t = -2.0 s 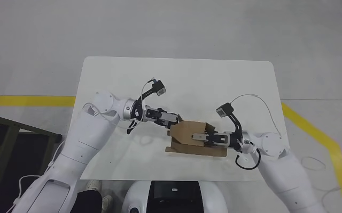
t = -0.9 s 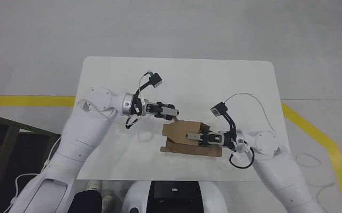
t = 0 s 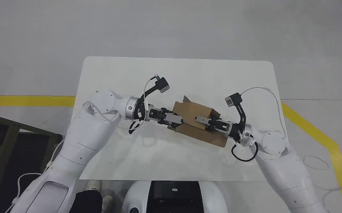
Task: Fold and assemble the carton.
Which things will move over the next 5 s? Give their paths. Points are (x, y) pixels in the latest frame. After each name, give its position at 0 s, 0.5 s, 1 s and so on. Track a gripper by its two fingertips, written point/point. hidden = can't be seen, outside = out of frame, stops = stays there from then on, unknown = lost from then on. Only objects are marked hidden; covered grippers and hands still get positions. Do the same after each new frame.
brown cardboard carton: (196, 120) (200, 114) (198, 111) (197, 111) (198, 113) (203, 116) (207, 127) stops
robot's left gripper: (181, 121)/(182, 120) (184, 126)/(184, 125) (188, 129)/(187, 126) (187, 127)/(186, 123) (187, 128)/(186, 125) (179, 123)/(175, 116) (170, 117)/(166, 110) (169, 118)/(163, 110) (166, 104)/(161, 106) (171, 106)/(168, 126) (169, 105)/(166, 126)
robot's right gripper: (195, 118)/(195, 118) (199, 110)/(199, 110) (196, 110)/(196, 110) (191, 113)/(191, 113) (191, 113)/(191, 113) (200, 114)/(200, 114) (205, 126)/(205, 126) stops

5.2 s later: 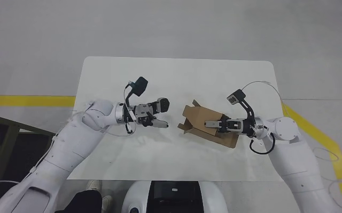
brown cardboard carton: (206, 124) (206, 124) (205, 125) (204, 126) (203, 127) (202, 129) (200, 131) (199, 133) stops
robot's left gripper: (169, 103)/(167, 126) (165, 102)/(169, 135) (163, 110)/(160, 149) (163, 109)/(161, 147) (175, 127)/(169, 164) (178, 124)/(173, 161) (182, 124)/(176, 162) (184, 124)/(177, 163) (186, 126)/(182, 155) (188, 132)/(185, 152) (187, 131)/(183, 151)
robot's right gripper: (204, 124)/(204, 124) (204, 124)/(204, 124) (204, 124)/(204, 124) (204, 124)/(204, 124) (201, 127)/(201, 127) (200, 131)/(199, 131) (199, 132)/(199, 132) (196, 135)/(196, 135) stops

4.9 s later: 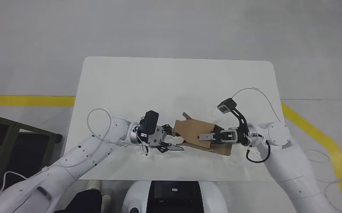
brown cardboard carton: (199, 135) (200, 137) (200, 138) (201, 139) (201, 139) (201, 139) (201, 139) (203, 137) (203, 142) (197, 149) (195, 149)
robot's left gripper: (187, 131)/(184, 151) (188, 133)/(185, 150) (189, 132)/(185, 151) (187, 130)/(184, 147) (191, 133)/(188, 151) (191, 136)/(189, 147) (192, 140)/(191, 148) (187, 131)/(185, 145) (166, 105)/(166, 141) (166, 97)/(172, 129) (172, 101)/(175, 135)
robot's right gripper: (198, 137)/(197, 137) (198, 140)/(198, 140) (199, 142)/(199, 142) (199, 143)/(199, 143) (199, 143)/(199, 143) (199, 143)/(199, 143) (199, 143)/(199, 143) (201, 141)/(201, 141) (202, 145)/(202, 145) (194, 158)/(193, 158) (193, 153)/(193, 153)

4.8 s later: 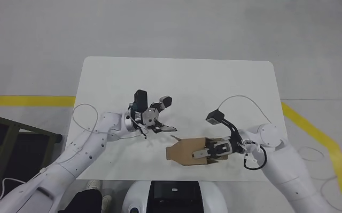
brown cardboard carton: (194, 150) (195, 148) (196, 146) (196, 148) (195, 148) (197, 142) (199, 136) (198, 137) (197, 137) (199, 136) (202, 135)
robot's left gripper: (171, 98)/(176, 131) (175, 105)/(176, 140) (182, 108)/(183, 144) (184, 107)/(185, 143) (184, 107)/(185, 143) (184, 106)/(184, 142) (173, 108)/(175, 144) (180, 111)/(181, 147) (182, 109)/(184, 145) (184, 109)/(185, 146) (173, 106)/(176, 142)
robot's right gripper: (192, 156)/(192, 156) (194, 151)/(194, 151) (194, 151)/(194, 151) (193, 153)/(193, 153) (193, 153)/(193, 153) (193, 148)/(193, 148) (198, 138)/(198, 138) (196, 139)/(196, 139) (194, 141)/(194, 141) (194, 140)/(194, 140) (199, 136)/(199, 136)

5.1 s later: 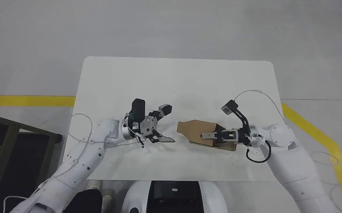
brown cardboard carton: (203, 134) (200, 139) (198, 140) (196, 141) (195, 141) (193, 142) (192, 142) (195, 141) (196, 137) (191, 135) (186, 136)
robot's left gripper: (171, 106)/(174, 142) (172, 103)/(175, 140) (171, 102)/(176, 137) (169, 102)/(174, 136) (170, 104)/(175, 138) (171, 106)/(176, 141) (172, 105)/(177, 141) (172, 105)/(176, 140) (163, 109)/(169, 143) (162, 119)/(165, 154) (159, 121)/(161, 155)
robot's right gripper: (200, 136)/(200, 136) (195, 142)/(195, 142) (194, 142)/(194, 142) (191, 144)/(191, 144) (188, 145)/(188, 145) (184, 145)/(184, 145) (182, 146)/(182, 146) (184, 144)/(184, 144) (190, 139)/(190, 139) (181, 136)/(181, 136) (177, 136)/(178, 138)

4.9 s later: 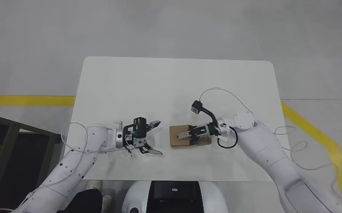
robot's left gripper: (160, 121)/(161, 155) (159, 121)/(161, 154) (159, 122)/(162, 154) (167, 121)/(172, 153) (173, 118)/(179, 149) (173, 116)/(176, 149) (176, 115)/(178, 147) (176, 115)/(179, 146) stops
robot's right gripper: (178, 136)/(178, 138) (183, 132)/(183, 136) (197, 127)/(194, 131) (208, 132)/(202, 131) (209, 140)/(204, 138) (208, 140)/(204, 139) (202, 140)/(203, 139) (203, 141)/(203, 141) (201, 149)/(201, 149) (197, 139)/(197, 139) (189, 137)/(189, 137)

